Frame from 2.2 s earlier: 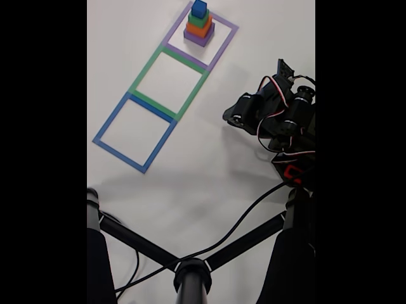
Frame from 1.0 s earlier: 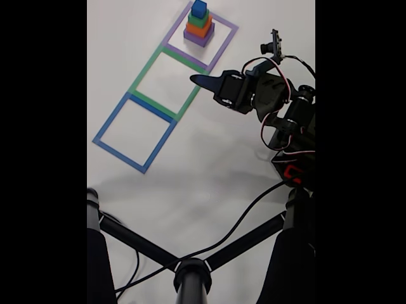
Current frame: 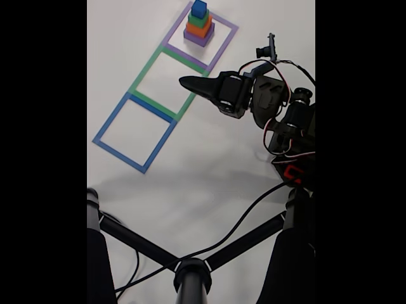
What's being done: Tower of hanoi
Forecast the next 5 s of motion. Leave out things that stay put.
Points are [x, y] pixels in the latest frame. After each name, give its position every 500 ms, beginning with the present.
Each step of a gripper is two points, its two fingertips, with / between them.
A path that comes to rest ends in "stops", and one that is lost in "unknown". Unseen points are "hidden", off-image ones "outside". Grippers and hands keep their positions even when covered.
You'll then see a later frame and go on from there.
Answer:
black robot gripper: [180, 80]/[182, 82] [183, 71]/[185, 73] [192, 57]/[193, 59] [201, 49]/[203, 51] [204, 39]/[206, 40] [205, 30]/[208, 29] [203, 27]/[207, 24] [200, 20]/[205, 14] [215, 8]/[221, 4] [225, 3]/[231, 0] [214, 16]/[230, 8]

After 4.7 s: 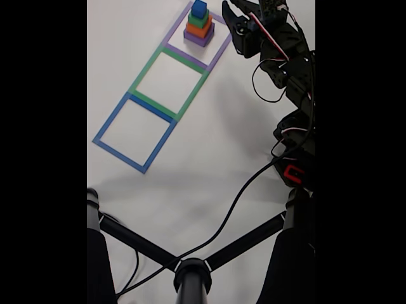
small blue cube: [199, 9] [199, 9] [199, 9] [199, 9] [199, 9] [199, 9] [199, 9] [200, 8] [203, 5] hidden [247, 13]
black robot gripper: [225, 2]/[230, 0] [207, 25]/[229, 14] [199, 27]/[225, 12] [194, 21]/[220, 7] [189, 16]/[214, 3] [187, 10]/[208, 0] [189, 12]/[207, 2] [191, 10]/[206, 1] [195, 7]/[208, 0] [207, 3]/[221, 0] [237, 18]/[253, 6]

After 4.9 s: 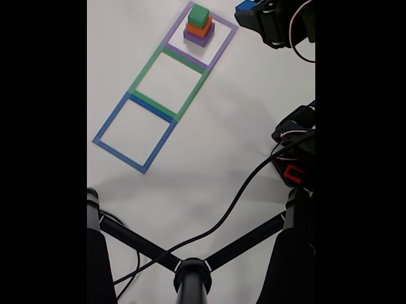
small blue cube: [246, 9] [249, 30] [219, 50] [192, 67] [183, 71] [175, 74] [174, 78] stops
black robot gripper: [237, 14]/[252, 2] [239, 37]/[256, 22] [211, 55]/[224, 43] [186, 72]/[196, 60] [176, 76]/[186, 64] [169, 79]/[178, 67] [167, 83]/[176, 71] [164, 87]/[176, 72] [183, 59]/[194, 46] [201, 30]/[211, 20] [245, 15]/[262, 3]

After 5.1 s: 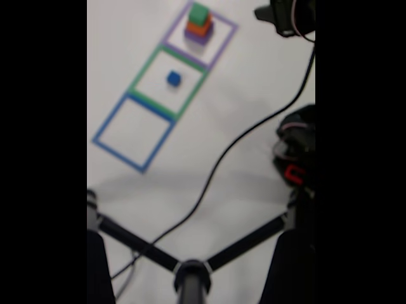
green block: [199, 16] [199, 16] [199, 16] [199, 16] [199, 16] [199, 16] [199, 16] [199, 15] [202, 16] [211, 18] [220, 21]
black robot gripper: [255, 12]/[274, 0] [215, 17]/[247, 0] [202, 22]/[235, 3] [189, 28]/[224, 5] [175, 26]/[209, 1] [177, 24]/[207, 5] [181, 22]/[206, 6] [184, 19]/[205, 6] [190, 20]/[208, 7] [198, 26]/[218, 8] [206, 33]/[228, 9]

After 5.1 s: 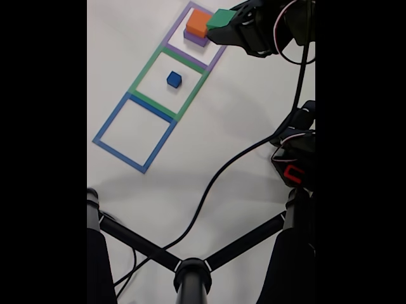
green block: [221, 22] [207, 63] [173, 91] [161, 107] [146, 122] [139, 129] stops
black robot gripper: [208, 34]/[230, 9] [195, 77]/[209, 50] [164, 101]/[174, 79] [152, 117]/[160, 97] [138, 132]/[144, 112] [132, 140]/[137, 120] [127, 141]/[132, 115] [130, 128]/[137, 101] [156, 108]/[166, 84] [181, 87]/[194, 68] [191, 78]/[207, 60]

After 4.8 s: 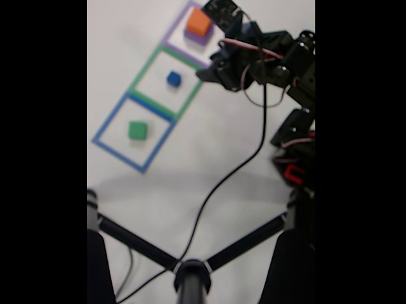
small blue cube: [174, 79] [174, 79] [174, 79] [174, 79] [175, 78] [176, 78] [180, 73] [192, 73] [217, 89] [208, 106] [167, 118]
black robot gripper: [197, 74]/[211, 58] [183, 83]/[200, 63] [176, 89]/[193, 67] [169, 86]/[185, 66] [168, 83]/[180, 68] [170, 82]/[179, 70] [173, 78]/[183, 66] [185, 79]/[196, 65] [210, 98]/[220, 79] [200, 115]/[207, 96] [161, 127]/[166, 110]

